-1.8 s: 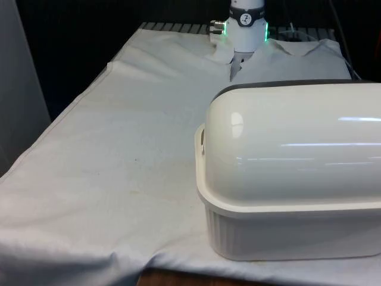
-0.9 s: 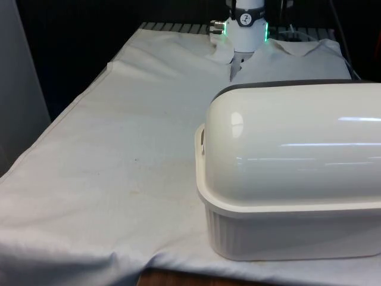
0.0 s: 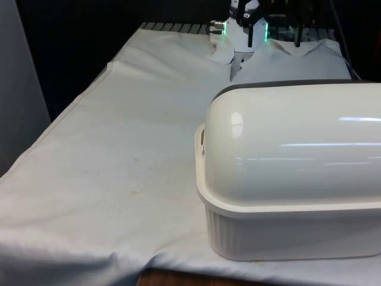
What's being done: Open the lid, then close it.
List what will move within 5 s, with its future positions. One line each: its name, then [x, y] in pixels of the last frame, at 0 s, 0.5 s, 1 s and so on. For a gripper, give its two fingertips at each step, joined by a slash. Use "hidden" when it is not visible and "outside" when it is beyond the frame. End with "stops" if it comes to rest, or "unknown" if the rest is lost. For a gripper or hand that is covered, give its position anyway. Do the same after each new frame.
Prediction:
black robot gripper: [250, 46]/[297, 46] [252, 64]/[299, 64] [254, 78]/[300, 79] [255, 89]/[299, 89] [255, 99]/[297, 99] [263, 106]/[293, 106] [279, 108]/[285, 108] [283, 108]/[289, 108] [286, 108]/[292, 108] [289, 107]/[295, 107] [291, 104]/[297, 104]

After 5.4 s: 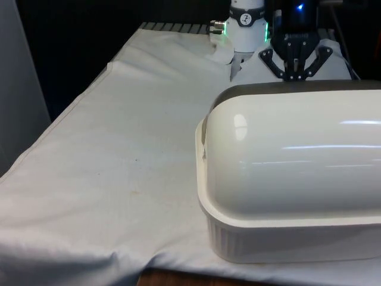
black robot gripper: [292, 99]/[298, 99] [295, 92]/[301, 92] [298, 87]/[304, 87] [301, 81]/[307, 81] [304, 73]/[311, 73] [313, 41]/[319, 41] [318, 23]/[326, 23] [319, 19]/[327, 19] [320, 16]/[327, 16] [310, 12]/[339, 11] [288, 8]/[361, 5]

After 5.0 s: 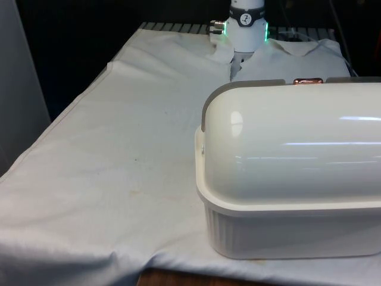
black robot gripper: [288, 8]/[361, 5] [290, 27]/[366, 24] [300, 49]/[357, 47] [324, 56]/[336, 56] [326, 65]/[334, 65] [324, 72]/[332, 72] [321, 78]/[329, 78] [317, 84]/[325, 84] [315, 86]/[322, 86] [313, 83]/[320, 83] [311, 80]/[317, 80]

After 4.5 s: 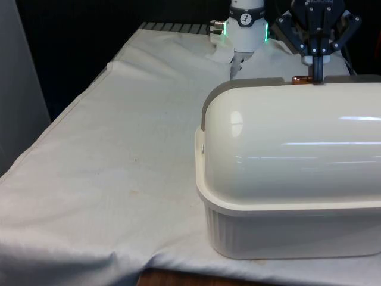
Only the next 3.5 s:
black robot gripper: [313, 83]/[320, 83] [311, 80]/[317, 80] [307, 82]/[313, 82] [302, 85]/[308, 85] [299, 92]/[305, 92] [294, 90]/[300, 90] [287, 78]/[292, 78] [282, 70]/[287, 70]

